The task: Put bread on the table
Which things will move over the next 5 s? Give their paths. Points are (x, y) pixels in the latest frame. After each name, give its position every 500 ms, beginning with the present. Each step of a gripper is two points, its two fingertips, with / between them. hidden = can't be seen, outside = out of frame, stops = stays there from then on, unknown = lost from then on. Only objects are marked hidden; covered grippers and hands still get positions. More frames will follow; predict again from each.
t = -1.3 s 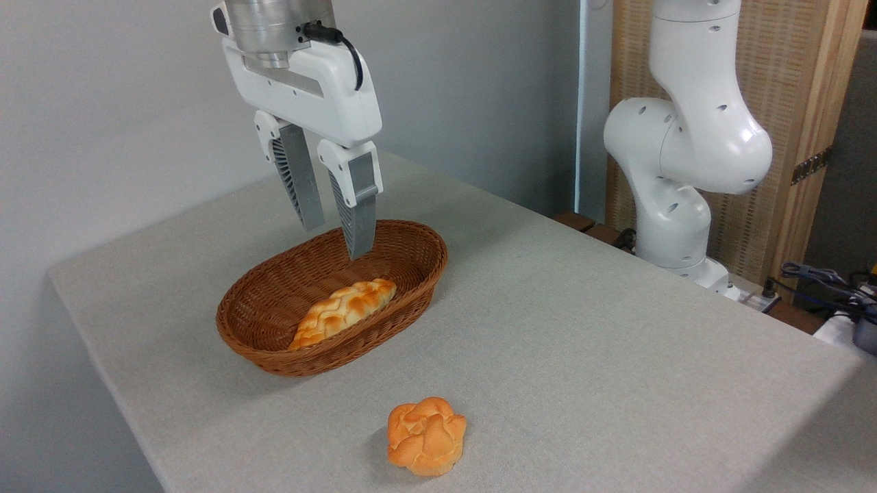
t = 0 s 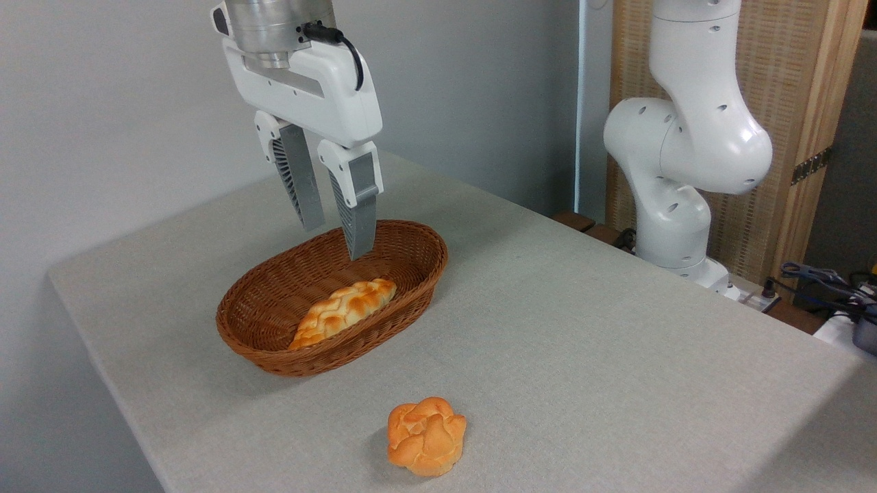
long braided bread loaf: (343, 315) (343, 315) (343, 315) (343, 315) (343, 315) (343, 315) (343, 315) (342, 315) (335, 311) (351, 290) (380, 277)
robot gripper: (312, 227)/(360, 256) (312, 227)/(360, 256) (309, 226)/(354, 256) (307, 239)/(343, 270) (319, 270)/(350, 301) (326, 287)/(357, 319) (333, 294)/(362, 326) (339, 300)/(361, 325) (336, 298)/(350, 316) (352, 275)/(366, 293) (380, 263)/(395, 281)

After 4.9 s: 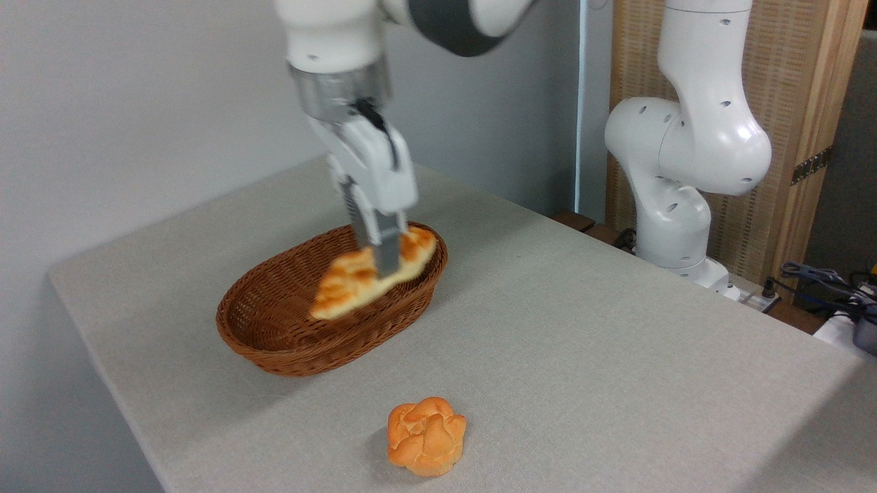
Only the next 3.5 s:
long braided bread loaf: (373, 273) (410, 296) (447, 320) (465, 336) (469, 346) (473, 353) stops
robot gripper: (373, 257)/(388, 275) (410, 285)/(424, 303) (448, 312)/(461, 330) (446, 314)/(464, 336) (418, 298)/(444, 326) (382, 271)/(417, 304) (321, 215)/(366, 245) (311, 215)/(356, 245)

